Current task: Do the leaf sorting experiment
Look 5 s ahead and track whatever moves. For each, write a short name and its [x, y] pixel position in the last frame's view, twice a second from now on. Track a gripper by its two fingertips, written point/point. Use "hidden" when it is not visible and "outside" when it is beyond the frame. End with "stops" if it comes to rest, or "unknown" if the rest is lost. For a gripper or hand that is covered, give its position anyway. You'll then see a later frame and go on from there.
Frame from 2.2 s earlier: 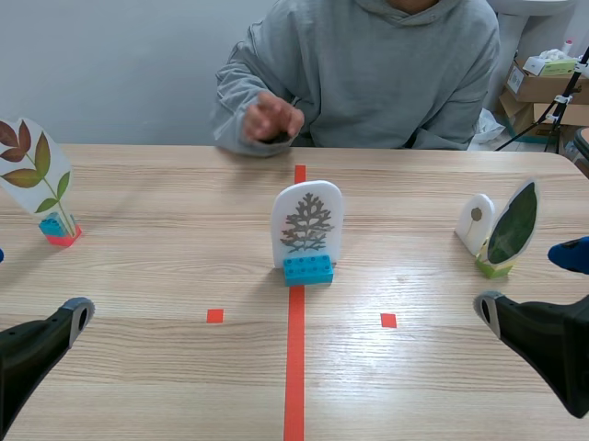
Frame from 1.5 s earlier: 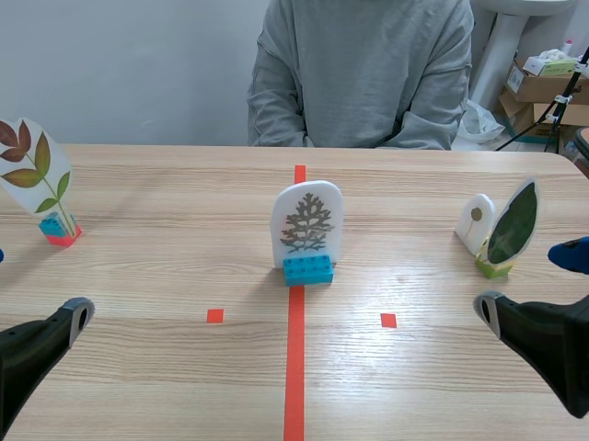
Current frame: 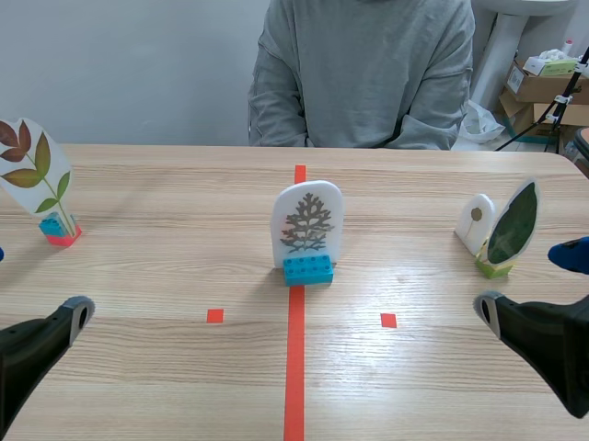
white card with gray branching leaf and blue brick base: [306, 232] [306, 232] [306, 232] [306, 232] [306, 232] [307, 233] [293, 230] [219, 220] [121, 212] [81, 214] [55, 219]
card with red and green leaf sprig on brick base: [36, 178] [36, 178] [36, 178] [36, 178] [36, 178] [36, 178] [36, 178] [36, 178] [36, 178] [30, 178] [23, 178]
robot's left gripper: [14, 260]/[91, 303] [93, 273]/[145, 306] [189, 248]/[228, 277] [257, 226]/[297, 252] [282, 225]/[320, 256] [299, 236]/[305, 242] [304, 240]/[305, 240] [216, 237]/[217, 237] [114, 230]/[115, 230] [63, 221]/[64, 221] [25, 223]/[26, 223]

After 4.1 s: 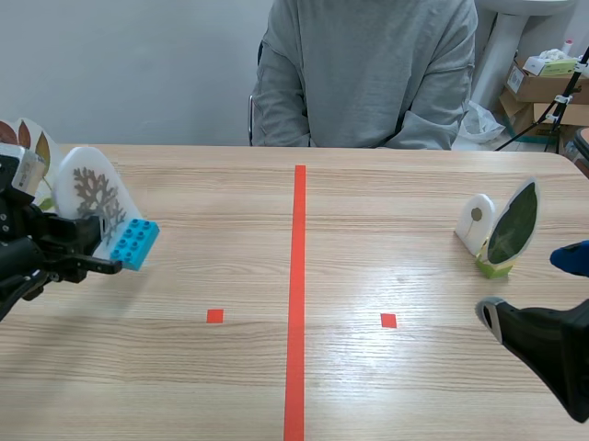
white card with gray branching leaf and blue brick base: [101, 210] [75, 215] [50, 220] [24, 225] stops
card with red and green leaf sprig on brick base: [36, 178] [29, 178] [21, 178] [14, 177] stops
robot's left gripper: [104, 223]/[105, 223] [51, 223]/[51, 223] [26, 228]/[27, 228] [26, 231]/[27, 231] outside/[58, 247] outside/[66, 281] [58, 221]/[129, 285] [56, 240]/[125, 302] stops

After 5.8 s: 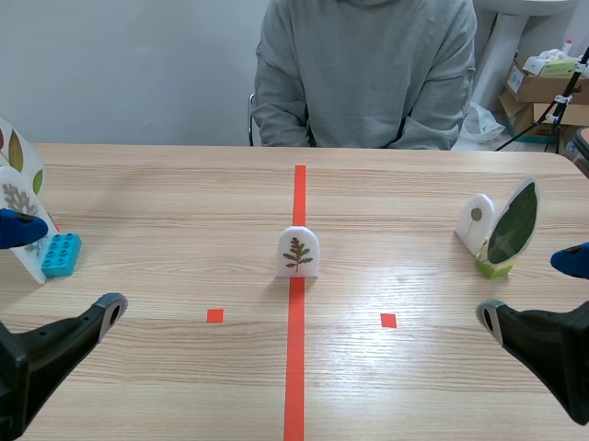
small white card with green lobed leaf: [298, 253] [298, 253] [298, 253] [298, 253] [298, 253] [298, 253] [298, 253] [299, 253] [284, 260] [213, 269] [94, 267]
robot's left gripper: [56, 240]/[125, 302] [56, 240]/[125, 302] [63, 255]/[126, 306] [92, 256]/[152, 308] [182, 235]/[221, 278] [259, 231]/[294, 273] [275, 229]/[304, 262] [302, 244]/[312, 254] [310, 250]/[311, 251] [221, 261]/[221, 262] [83, 261]/[84, 262]

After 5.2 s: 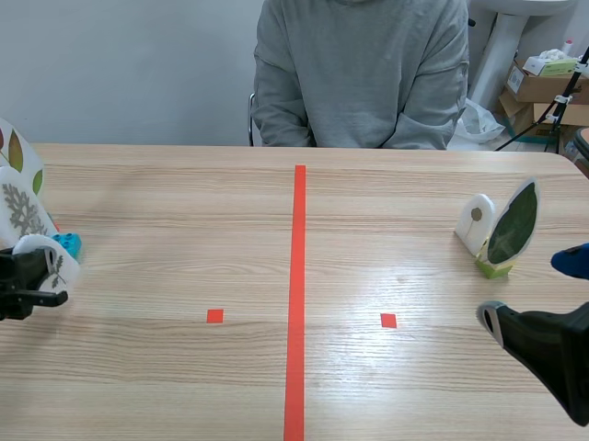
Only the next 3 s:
small white card with green lobed leaf: [46, 266] [28, 277] [14, 286] stops
robot's left gripper: [52, 255]/[53, 255] [21, 271]/[21, 271] [5, 276]/[40, 277] outside/[54, 293] [25, 281]/[88, 325] [45, 302]/[105, 353] unknown

